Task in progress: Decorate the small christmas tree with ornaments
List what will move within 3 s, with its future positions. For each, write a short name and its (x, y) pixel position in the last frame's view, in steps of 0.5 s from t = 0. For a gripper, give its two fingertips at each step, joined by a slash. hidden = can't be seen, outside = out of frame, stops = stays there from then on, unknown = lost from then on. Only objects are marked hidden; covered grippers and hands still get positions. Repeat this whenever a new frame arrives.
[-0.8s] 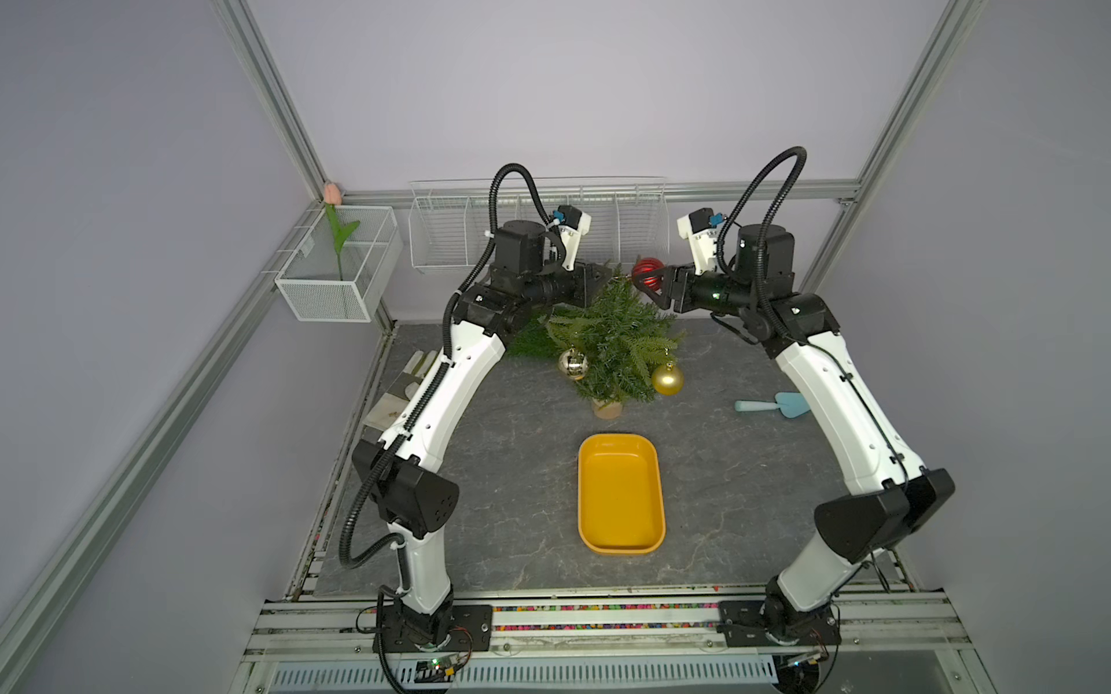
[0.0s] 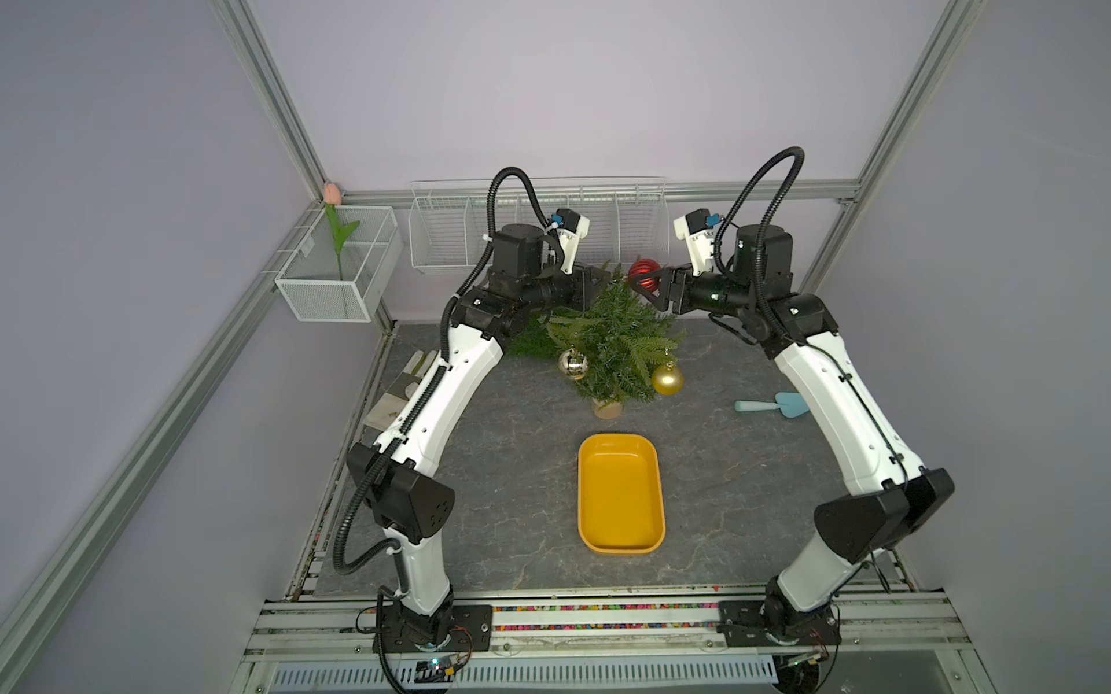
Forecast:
red ball ornament: (644, 276) (649, 278) (649, 283) (649, 296) (642, 312) (635, 323) (635, 323)
robot's left gripper: (609, 276)/(611, 276) (610, 279)/(612, 280) (610, 280)/(612, 280) (608, 280)/(613, 281) (576, 272)/(610, 279) (473, 351)/(524, 354) (419, 426)/(466, 418)
robot's right gripper: (637, 276)/(654, 272) (641, 278)/(660, 272) (641, 280)/(659, 274) (639, 301)/(657, 295) (645, 317)/(675, 308) (734, 365)/(778, 368) (736, 428)/(776, 434)

